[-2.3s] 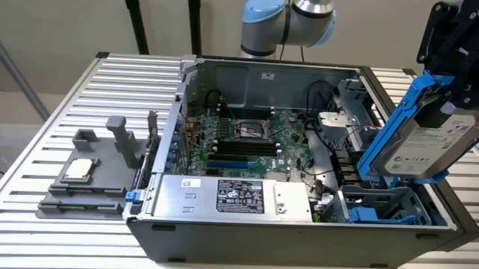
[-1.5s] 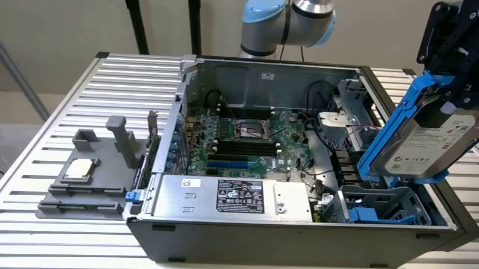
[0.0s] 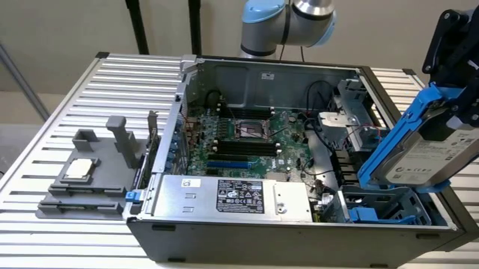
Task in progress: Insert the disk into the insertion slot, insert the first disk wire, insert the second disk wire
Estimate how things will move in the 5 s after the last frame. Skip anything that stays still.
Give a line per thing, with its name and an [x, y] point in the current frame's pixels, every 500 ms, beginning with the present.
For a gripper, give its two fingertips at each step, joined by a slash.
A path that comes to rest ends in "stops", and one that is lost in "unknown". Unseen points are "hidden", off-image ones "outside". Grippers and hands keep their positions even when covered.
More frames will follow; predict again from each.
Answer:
hard drive in blue caddy: [427, 144] [422, 149] [417, 154] [413, 159] [409, 162] [406, 164] [403, 165] [402, 167] [401, 168] [400, 169] [398, 171]
gripper: [422, 119]/[433, 135] [416, 124]/[427, 140] [412, 131]/[423, 147] [409, 137]/[419, 152] [405, 141]/[416, 157] [403, 143]/[413, 159] [403, 144]/[413, 160] [402, 146]/[412, 162] [401, 148]/[411, 163] [400, 149]/[409, 165] [398, 152]/[407, 167]

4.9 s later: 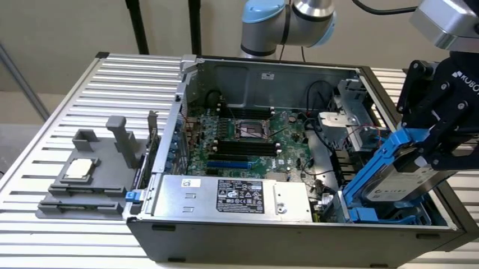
hard drive in blue caddy: [399, 170] [393, 176] [385, 188] [373, 206] [367, 217] stops

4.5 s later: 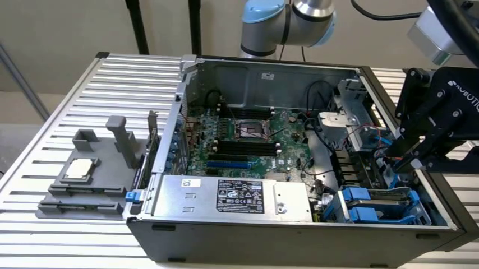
gripper: [397, 154]/[405, 168] [398, 148]/[406, 161] [400, 141]/[408, 154] [401, 135]/[409, 148] [399, 132]/[408, 144] [398, 131]/[409, 146] [403, 132]/[414, 147] [414, 132]/[426, 147] [417, 138]/[429, 153] [420, 151]/[433, 168] [421, 161]/[433, 178]

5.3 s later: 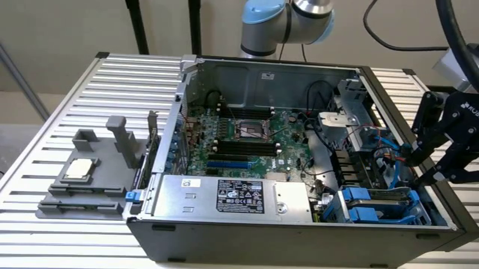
gripper: [416, 164]/[429, 181] [409, 168]/[421, 185] [405, 170]/[416, 186] [404, 170]/[412, 182] [405, 173]/[408, 177] [403, 171]/[407, 176] [399, 164]/[410, 180] [395, 164]/[407, 180] [390, 164]/[402, 180] [392, 167]/[404, 183] [396, 174]/[408, 190]

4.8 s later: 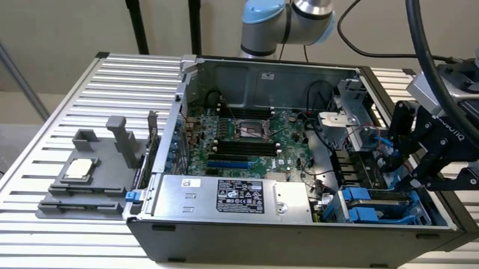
gripper: [394, 171]/[406, 187] [399, 177]/[411, 194] [405, 179]/[418, 197] [407, 179]/[419, 197] [407, 179]/[419, 197] [407, 179]/[419, 197] [405, 178]/[418, 195] [404, 176]/[417, 194] [405, 176]/[417, 193] [407, 179]/[417, 192] [408, 181]/[417, 192]

